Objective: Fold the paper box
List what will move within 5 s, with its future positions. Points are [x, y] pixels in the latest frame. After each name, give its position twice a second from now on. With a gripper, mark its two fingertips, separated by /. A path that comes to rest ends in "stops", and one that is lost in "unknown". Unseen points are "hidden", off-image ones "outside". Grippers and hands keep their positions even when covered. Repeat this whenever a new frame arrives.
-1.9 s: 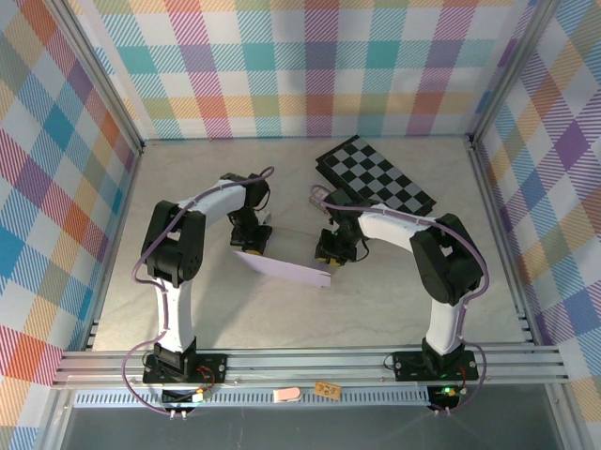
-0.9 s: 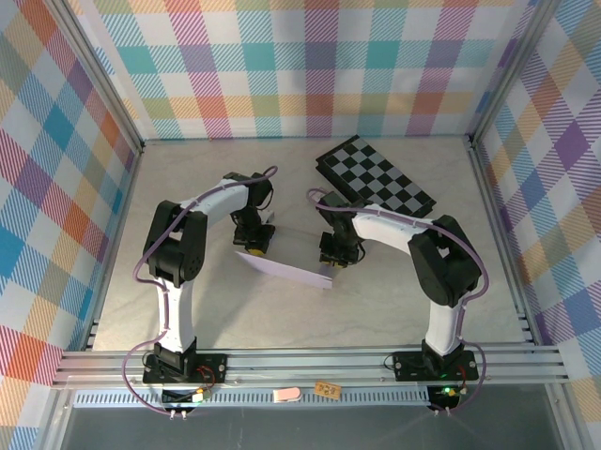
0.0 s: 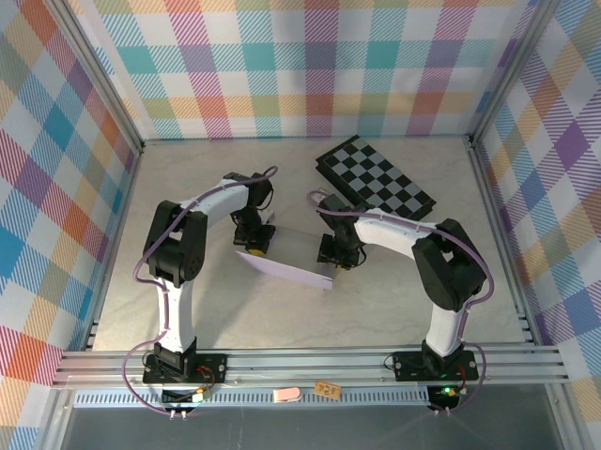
lilac paper box: [292, 255] [292, 255] [293, 255] [294, 255] [294, 253] [295, 252] [298, 247] [305, 247] [311, 247] stops
robot's left gripper: [262, 255]/[262, 255] [262, 255]/[262, 255] [262, 256]/[262, 256] [263, 256]/[263, 256] [264, 255]/[264, 255] [264, 255]/[264, 255] [266, 251]/[266, 251] [274, 251]/[274, 251] stops
robot's right gripper: [324, 263]/[336, 267] [320, 265]/[333, 269] [325, 267]/[331, 269] [331, 268]/[332, 268] [330, 267]/[335, 268] [332, 263]/[333, 264] [334, 252]/[335, 252] [343, 242]/[344, 242] [342, 235]/[343, 235] [340, 234]/[344, 233] [338, 230]/[347, 228]

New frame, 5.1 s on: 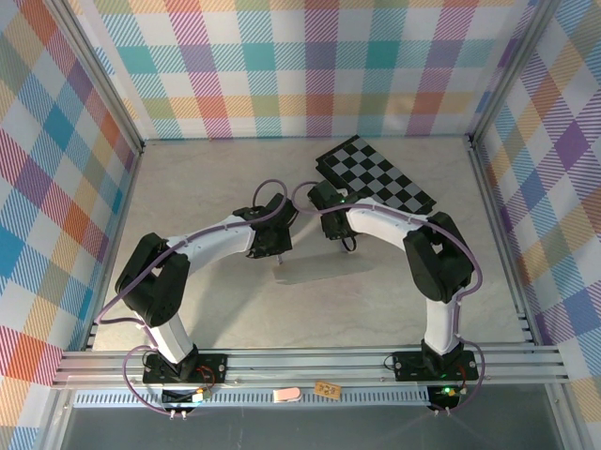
robot's right gripper: [339, 229]/[348, 227] [337, 229]/[348, 227] [334, 229]/[346, 228] [345, 228]/[347, 228] [350, 228]/[351, 228] [350, 228]/[350, 228] [347, 232]/[352, 231] [343, 232]/[353, 232] [341, 232]/[351, 232] [349, 232]/[350, 232] [351, 232]/[353, 232]

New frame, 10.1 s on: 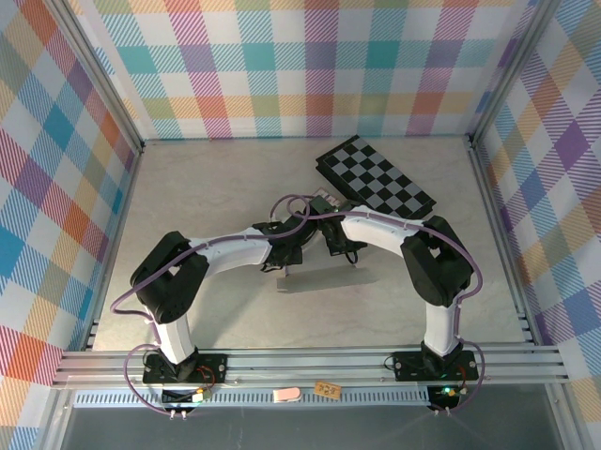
robot's left gripper: [282, 255]/[283, 255] [281, 255]/[282, 255] [281, 256]/[282, 256] [264, 253]/[281, 253] [272, 256]/[288, 254] [280, 256]/[286, 255] [278, 255]/[279, 255] [277, 256]/[278, 256] [271, 257]/[278, 258] [275, 258]/[276, 258] [264, 254]/[280, 253]

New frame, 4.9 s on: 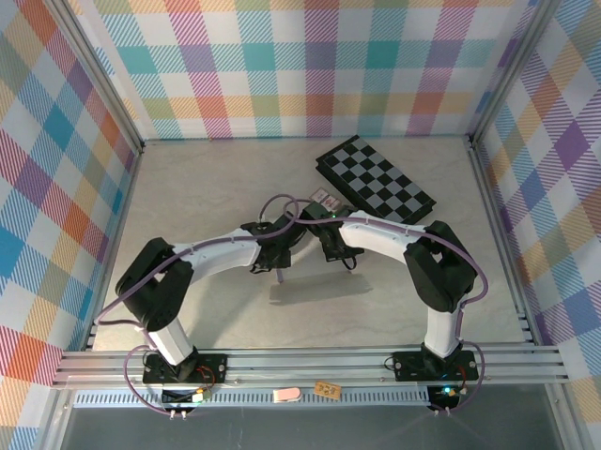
robot's left gripper: [264, 257]/[278, 257] [273, 253]/[287, 251] [280, 253]/[285, 253] [276, 253]/[277, 253] [274, 255]/[275, 255] [267, 257]/[277, 257] [275, 261]/[275, 261] [264, 261]/[276, 261] [268, 265]/[284, 263] [271, 262]/[278, 261] [274, 260]/[274, 260]

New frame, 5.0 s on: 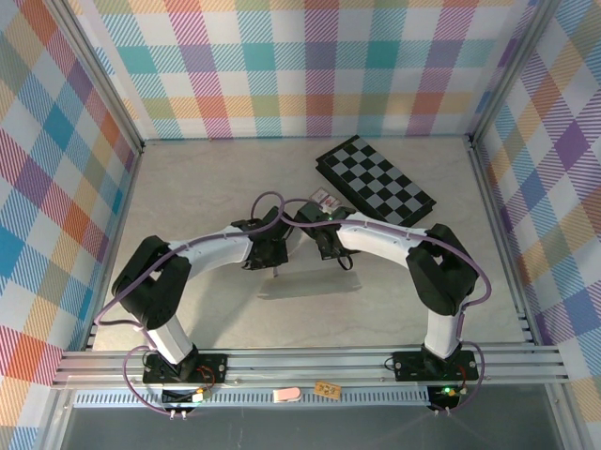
robot's left gripper: [273, 260]/[274, 260] [265, 261]/[272, 260] [270, 260]/[271, 260] [258, 252]/[276, 251] [265, 248]/[280, 246] [262, 248]/[277, 247] [257, 244]/[273, 242] [259, 254]/[271, 253] [265, 251]/[267, 251] [265, 251]/[266, 251] [254, 249]/[271, 247]

